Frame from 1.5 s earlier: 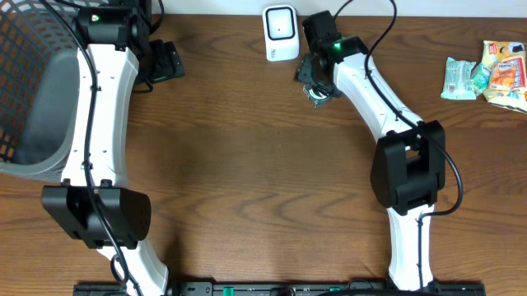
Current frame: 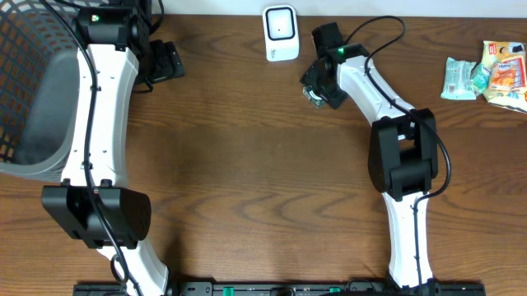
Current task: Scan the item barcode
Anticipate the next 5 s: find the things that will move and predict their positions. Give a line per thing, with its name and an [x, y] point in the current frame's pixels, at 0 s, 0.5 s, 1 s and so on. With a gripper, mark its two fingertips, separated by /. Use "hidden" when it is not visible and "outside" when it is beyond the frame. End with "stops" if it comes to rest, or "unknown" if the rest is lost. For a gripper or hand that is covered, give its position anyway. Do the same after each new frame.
small dark packet with round white label: [316, 94] [322, 98] [327, 102] [331, 105] hidden hidden hidden hidden hidden hidden [445, 68]
right gripper: [307, 86]/[328, 100] [312, 92]/[334, 102] [316, 97]/[339, 104] [319, 101]/[343, 105] [308, 69]/[330, 69] [296, 36]/[317, 34] [281, 11]/[301, 5] [267, 14]/[287, 8] [317, 12]/[336, 7] [410, 31]/[440, 34] [459, 48]/[498, 59]

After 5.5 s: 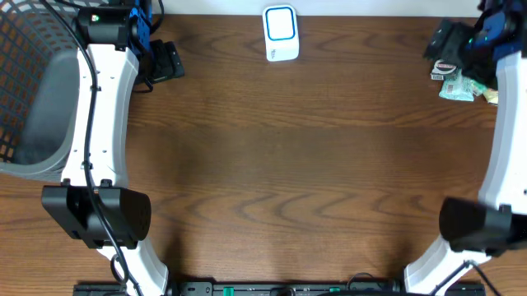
right gripper: [427, 56]/[471, 70] [385, 110]/[436, 117] [368, 146]/[422, 152] [362, 154]/[418, 160] [351, 164]/[407, 166] [352, 185]/[400, 174] [361, 178]/[410, 167] [367, 170]/[418, 160] [372, 169]/[422, 164] [378, 169]/[427, 164] [377, 169]/[427, 164]

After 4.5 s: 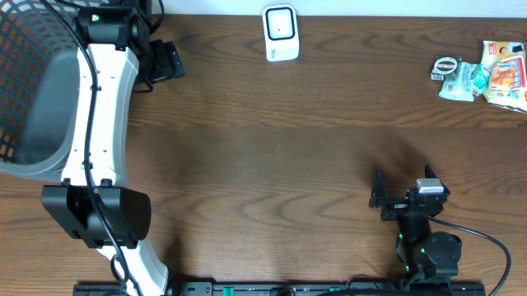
left gripper: [120, 76]/[167, 66] [120, 76]/[167, 66] [120, 76]/[167, 66] [124, 103]/[172, 95] [128, 131]/[176, 125] [132, 154]/[180, 150] [133, 162]/[180, 158] [133, 166]/[180, 163] stops

